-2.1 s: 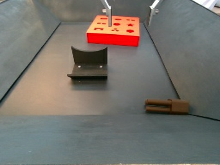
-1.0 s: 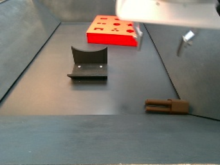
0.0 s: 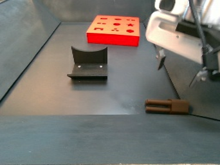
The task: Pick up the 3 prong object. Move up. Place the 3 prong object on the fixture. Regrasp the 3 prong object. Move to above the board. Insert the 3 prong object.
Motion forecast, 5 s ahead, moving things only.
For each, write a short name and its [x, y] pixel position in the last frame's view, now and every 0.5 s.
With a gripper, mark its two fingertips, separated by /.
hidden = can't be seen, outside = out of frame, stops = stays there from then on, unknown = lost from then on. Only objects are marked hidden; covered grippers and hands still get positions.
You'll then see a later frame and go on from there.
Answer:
brown three-prong object: [167, 106] [167, 106] [167, 106] [167, 106] [166, 106] [165, 105] [163, 104] [162, 102] [161, 99] [163, 92] [165, 82]
gripper: [160, 69]/[189, 84] [167, 82]/[193, 101] [170, 90]/[190, 112] [165, 90]/[178, 113] [163, 89]/[174, 111] [166, 91]/[179, 113] [171, 96]/[178, 106] [170, 96]/[177, 106] [169, 95]/[175, 104] [172, 86]/[180, 96] [176, 78]/[184, 88]

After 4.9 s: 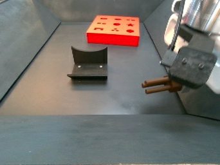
brown three-prong object: [164, 85] [169, 72] [178, 52] [173, 39] [151, 38] [135, 37] [123, 33] [110, 26] [98, 24] [91, 32] [91, 52]
gripper: [175, 80]/[183, 90] [179, 68]/[189, 78] [187, 52]/[198, 62] [181, 38]/[193, 46] [154, 36]/[166, 41] [133, 34]/[146, 38] [117, 29]/[130, 32] [103, 19]/[116, 21] [89, 15]/[102, 16] [82, 19]/[95, 19] [83, 42]/[95, 41]

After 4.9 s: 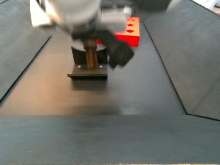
brown three-prong object: [91, 51] [90, 58] stops
gripper: [83, 37]/[95, 37] [83, 46]/[94, 46] [78, 47]/[98, 47] [72, 34]/[99, 34] [69, 15]/[98, 15] [72, 4]/[100, 3] [72, 6]/[100, 3] [72, 7]/[101, 5] [72, 7]/[102, 5] [72, 5]/[103, 4] [72, 4]/[103, 3]

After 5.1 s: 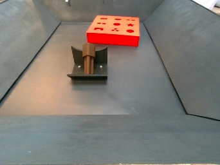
brown three-prong object: [89, 59] [89, 59] [89, 59] [89, 59] [90, 58] [90, 53] [90, 40] [90, 23] [90, 5] hidden hidden
gripper: [72, 4]/[103, 2] [74, 13]/[104, 11] [77, 35]/[105, 32] [79, 50]/[104, 47] [79, 57]/[103, 54] [85, 54]/[96, 53] [85, 40]/[96, 39] [84, 22]/[97, 20] outside outside outside

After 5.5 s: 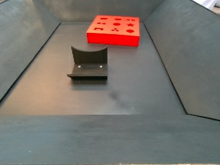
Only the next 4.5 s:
brown three-prong object: hidden hidden hidden hidden hidden [118, 1] [115, 7] [117, 11] [115, 16] [116, 20]
gripper: outside outside outside outside outside outside [111, 2]/[117, 4] [114, 7]/[118, 9] [113, 12]/[117, 15] [114, 15]/[118, 18]

